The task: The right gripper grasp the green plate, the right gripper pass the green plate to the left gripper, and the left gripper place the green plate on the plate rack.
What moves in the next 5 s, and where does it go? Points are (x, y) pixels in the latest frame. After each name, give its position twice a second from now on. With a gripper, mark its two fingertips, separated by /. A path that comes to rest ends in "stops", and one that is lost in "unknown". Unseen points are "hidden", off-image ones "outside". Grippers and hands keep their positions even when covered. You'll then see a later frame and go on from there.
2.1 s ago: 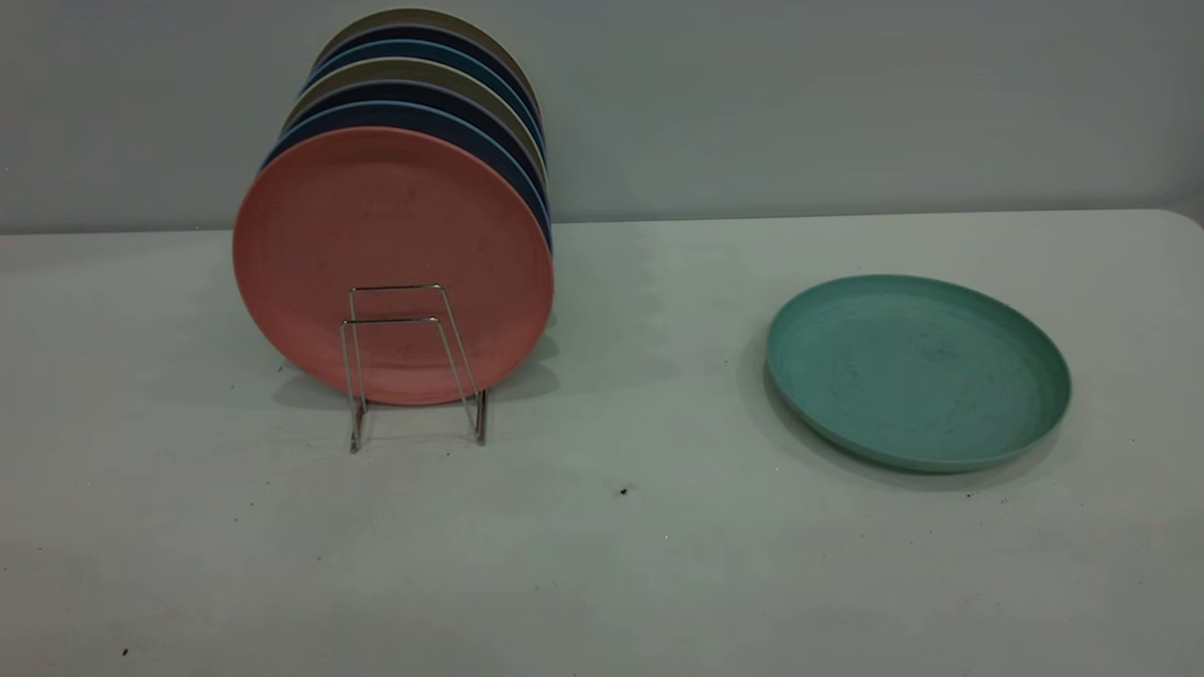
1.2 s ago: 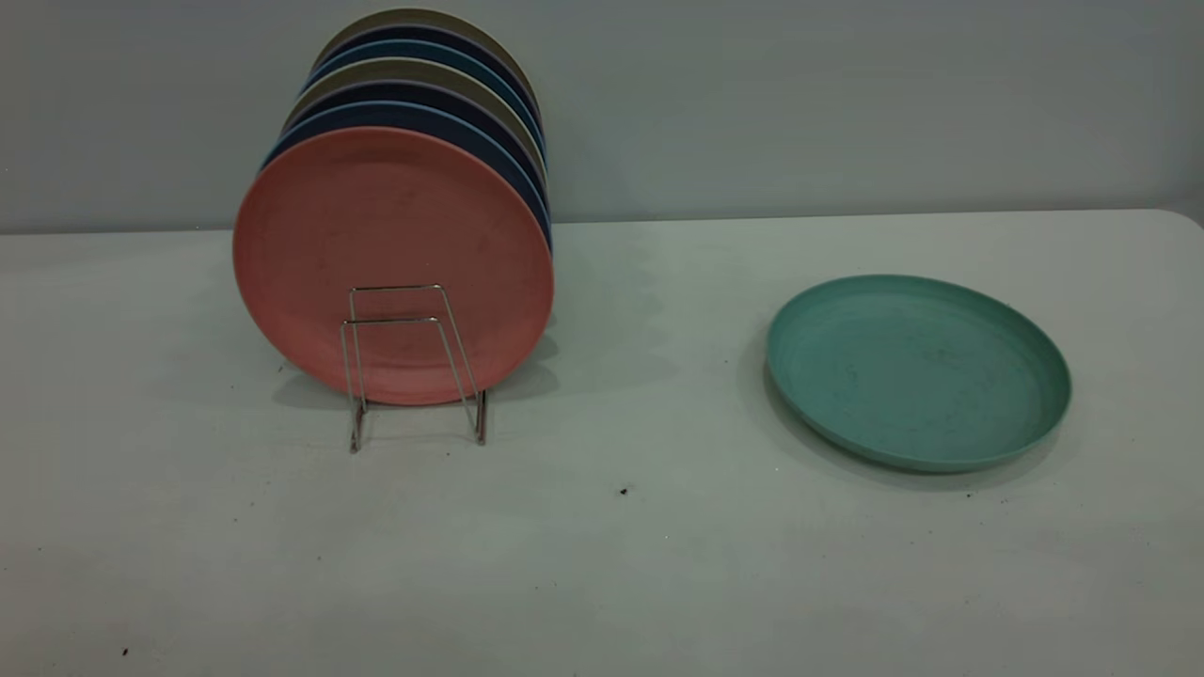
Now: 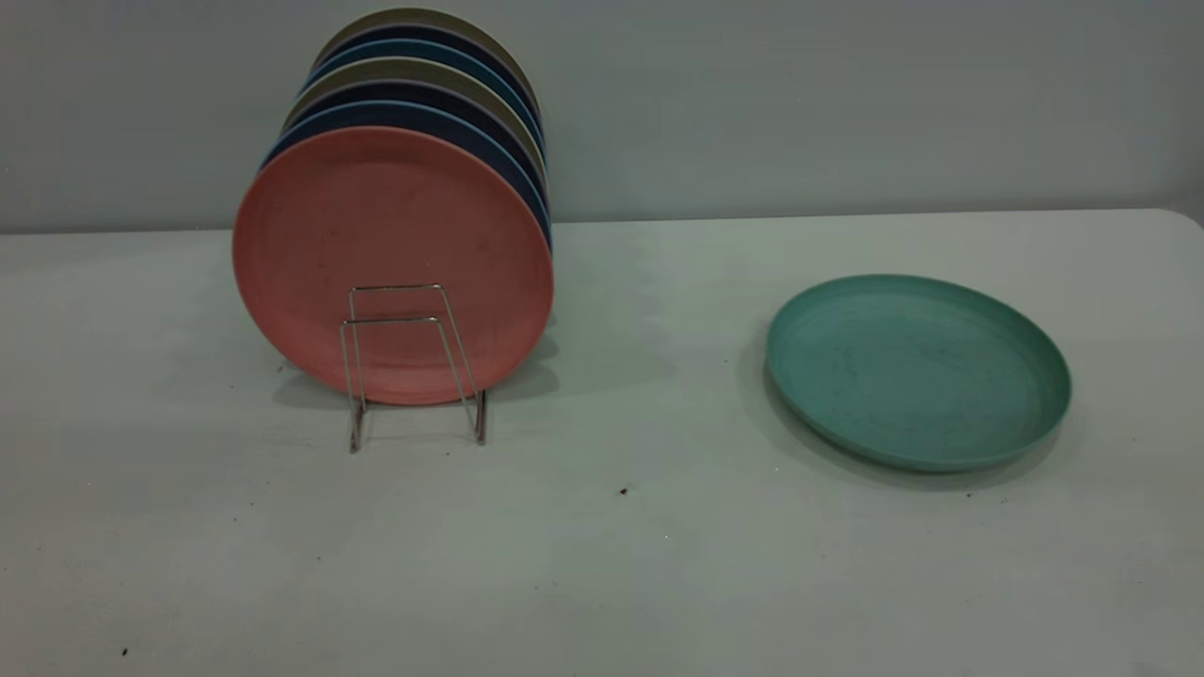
green plate: (918, 372) (918, 372) (918, 372) (918, 372) (912, 372) (888, 363) (787, 364) (523, 383) (423, 358) (332, 229) (328, 211)
robot's left gripper: outside outside outside outside outside (34, 223)/(104, 188) (258, 308)/(309, 269) (298, 343)/(342, 308) (329, 311)/(339, 302) (297, 133)/(303, 140) outside
robot's right gripper: outside (1090, 217)/(1152, 239) (1096, 310)/(1142, 341) (1055, 356)/(1096, 384) (1005, 381)/(1034, 398) (1054, 349)/(1056, 349) (896, 304)/(897, 304) (664, 318)/(665, 318) (589, 269)/(614, 277) (838, 181)/(883, 199) (894, 204)/(938, 212)

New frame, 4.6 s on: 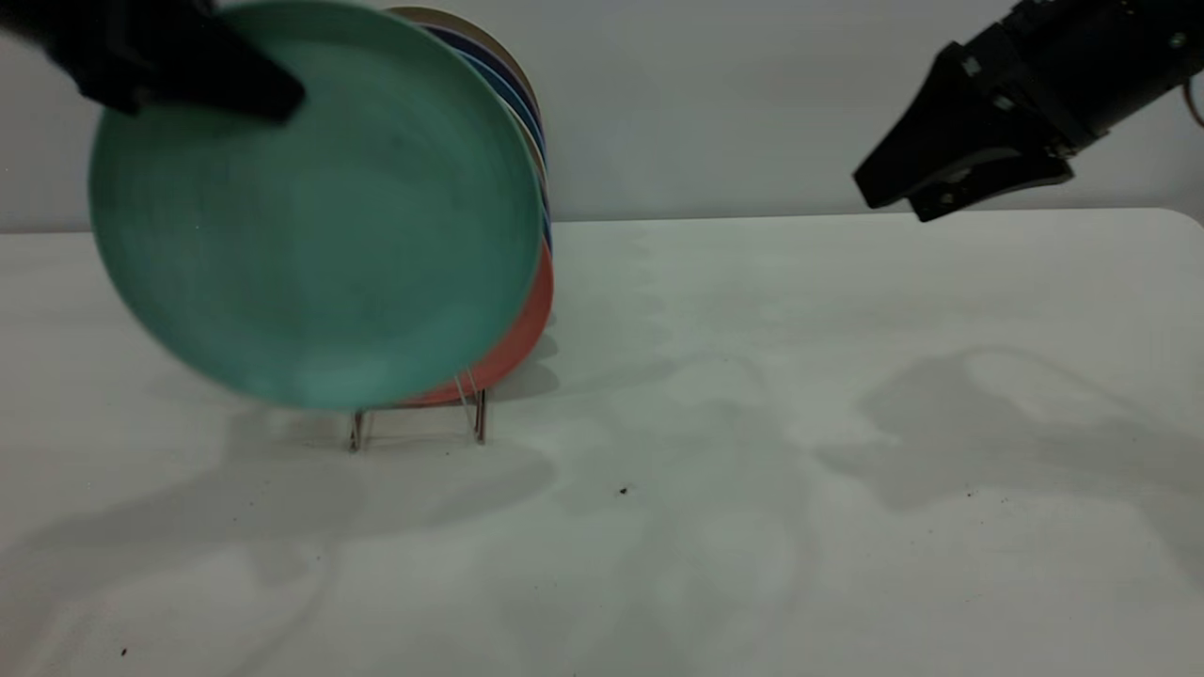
green plate: (314, 203) (331, 212) (348, 222) (364, 231) (373, 258) (382, 285) (386, 297) stops
robot's left gripper: (294, 87)/(297, 97) outside (297, 23)/(299, 38) (364, 123)/(365, 136) (374, 144)/(377, 178) (328, 10)/(350, 55) outside outside outside outside outside
robot's right gripper: (868, 192)/(911, 208) (895, 203)/(938, 212) (895, 203)/(939, 211) (895, 203)/(939, 211) (899, 208)/(944, 216) (917, 177)/(965, 187) outside outside outside outside outside

